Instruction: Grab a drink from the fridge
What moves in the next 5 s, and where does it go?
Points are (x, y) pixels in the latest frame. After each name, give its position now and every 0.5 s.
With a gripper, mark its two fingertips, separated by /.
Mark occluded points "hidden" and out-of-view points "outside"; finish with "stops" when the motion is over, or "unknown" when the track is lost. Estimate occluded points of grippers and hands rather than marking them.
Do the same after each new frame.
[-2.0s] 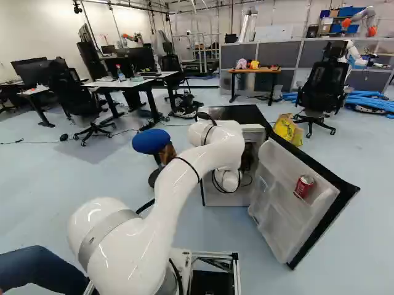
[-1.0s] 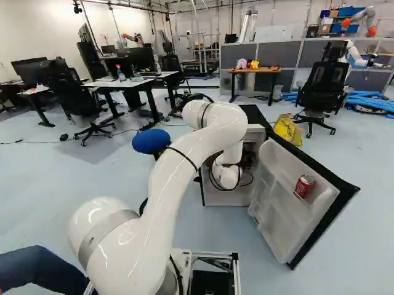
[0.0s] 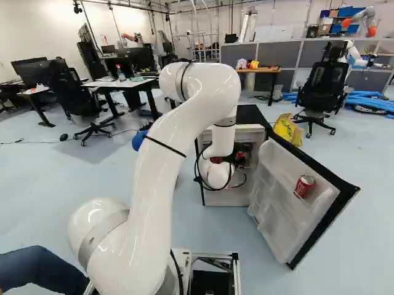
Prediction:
red soda can: (239, 158) (235, 157) (230, 155) (226, 154) (225, 149) (224, 143) (223, 137) (221, 132) (218, 127) (216, 123) (214, 117)
black robot gripper: (233, 159)/(245, 160) (229, 157)/(241, 159) (224, 156)/(237, 157) (220, 154)/(233, 156) (219, 149)/(233, 151) (217, 144)/(231, 146) (216, 138)/(230, 140) (214, 133)/(228, 135) (211, 128)/(225, 130) (209, 125)/(223, 126) (207, 119)/(221, 120)

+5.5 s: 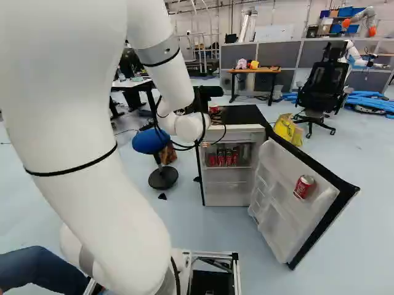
black robot gripper: (207, 114)/(221, 115) (209, 111)/(222, 112) (210, 111)/(222, 112) (212, 111)/(223, 112) (212, 111)/(223, 112) (212, 111)/(223, 112) (210, 111)/(224, 112) (207, 111)/(226, 112) (205, 111)/(227, 112) (204, 112)/(228, 114) (205, 111)/(231, 113)

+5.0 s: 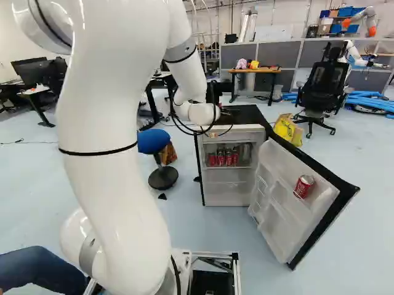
black robot gripper: (205, 111)/(231, 113) (210, 111)/(238, 114) (218, 111)/(247, 116) (228, 117)/(258, 120) (239, 128)/(269, 129) (247, 134)/(280, 140) (258, 135)/(291, 148) (270, 134)/(303, 150) (281, 134)/(314, 151) (290, 134)/(324, 154) (295, 135)/(328, 156)

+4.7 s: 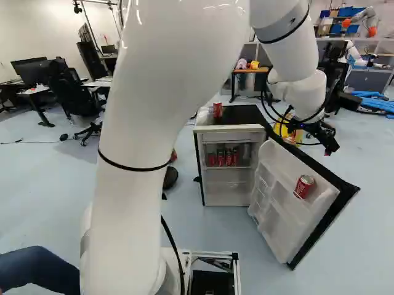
black robot gripper: (293, 134)/(327, 155) (295, 135)/(328, 157) (297, 135)/(328, 158) (298, 136)/(327, 159) (301, 139)/(329, 162) (302, 142)/(331, 163) (302, 145)/(329, 167) (301, 147)/(329, 169) (301, 148)/(330, 171) (300, 149)/(331, 173) (299, 150)/(332, 175)

